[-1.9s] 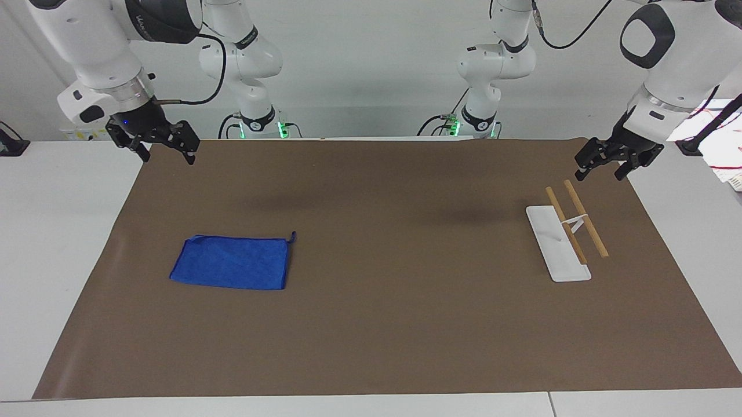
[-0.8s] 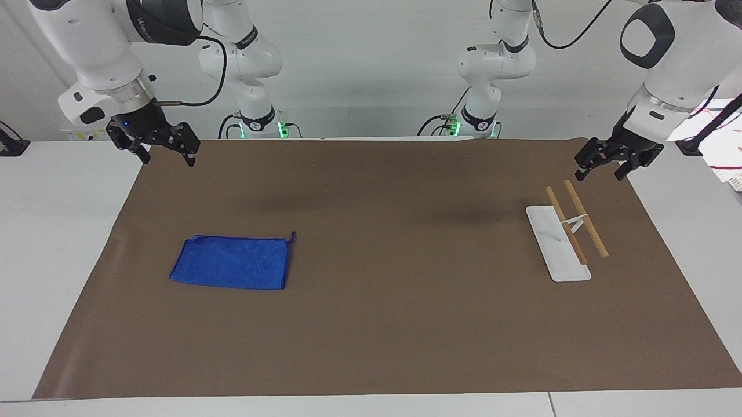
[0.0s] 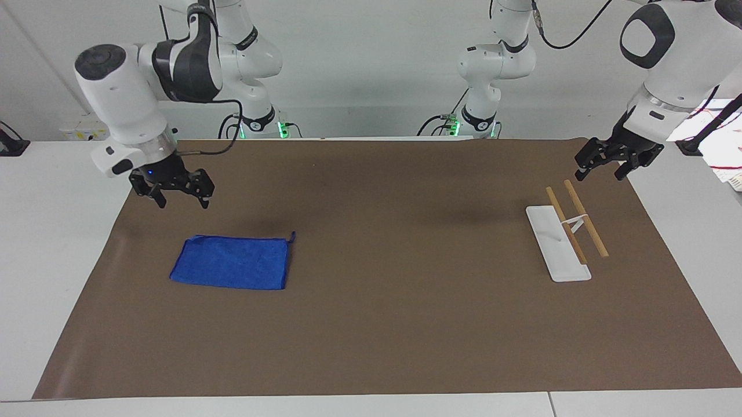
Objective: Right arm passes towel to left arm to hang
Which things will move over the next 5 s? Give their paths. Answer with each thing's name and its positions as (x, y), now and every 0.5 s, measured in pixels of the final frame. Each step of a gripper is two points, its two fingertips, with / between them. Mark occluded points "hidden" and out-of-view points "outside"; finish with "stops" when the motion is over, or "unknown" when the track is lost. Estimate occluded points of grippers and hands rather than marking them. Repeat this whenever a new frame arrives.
blue towel: (232, 262) (232, 262) (232, 262) (233, 262) (243, 261) (265, 253) (345, 243) (417, 225) (459, 209) (471, 206) (472, 204)
left gripper: (162, 207)/(205, 209) (189, 243)/(226, 243) (207, 249)/(239, 250) (214, 252)/(241, 253) (235, 247)/(239, 249) (261, 232)/(266, 231) (342, 220)/(346, 219) (413, 203)/(417, 200) (455, 190)/(459, 186) (468, 188)/(472, 185) (471, 186)/(474, 183)
right gripper: (579, 180)/(619, 180) (579, 180)/(619, 180) (579, 180)/(619, 180) (579, 180)/(619, 180) (579, 180)/(619, 180) (579, 180)/(619, 180) (579, 180)/(619, 180) (578, 180)/(618, 180) (564, 188)/(597, 186) (536, 215)/(553, 206) (507, 238)/(513, 222)

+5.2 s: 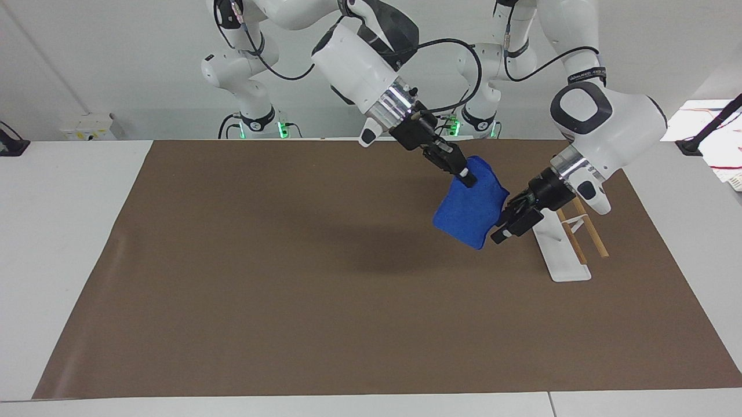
blue towel: (472, 204) (472, 204) (475, 203) (491, 211) (536, 243) (529, 231) (558, 226) (573, 224) (584, 221) (589, 225) (592, 226)
left gripper: (471, 186)/(474, 183) (471, 186)/(474, 183) (470, 188)/(474, 184) (448, 202)/(457, 199) (361, 245)/(392, 245) (267, 263)/(306, 261) (209, 235)/(251, 238) (158, 189)/(203, 192) (145, 160)/(190, 165) stops
right gripper: (494, 241)/(499, 225) (487, 235)/(492, 228) (493, 223)/(497, 220) (513, 218)/(516, 216) (542, 226)/(546, 224) (565, 219)/(569, 219) (584, 204)/(587, 204) (607, 200)/(611, 200) (632, 206)/(636, 206) (640, 218)/(644, 218) (646, 225)/(651, 226)

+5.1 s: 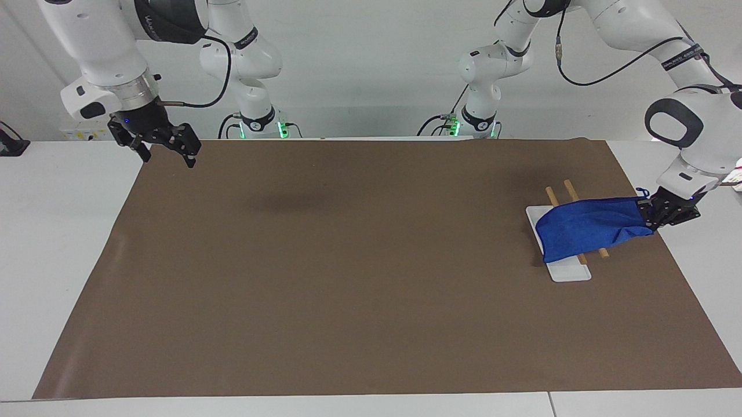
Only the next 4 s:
blue towel: (592, 226) (574, 232) stops
right gripper: (647, 226)/(653, 227) (636, 229)/(661, 233) (613, 215)/(653, 219) (596, 199)/(636, 200) (580, 183)/(619, 179) (582, 179)/(619, 174) stops

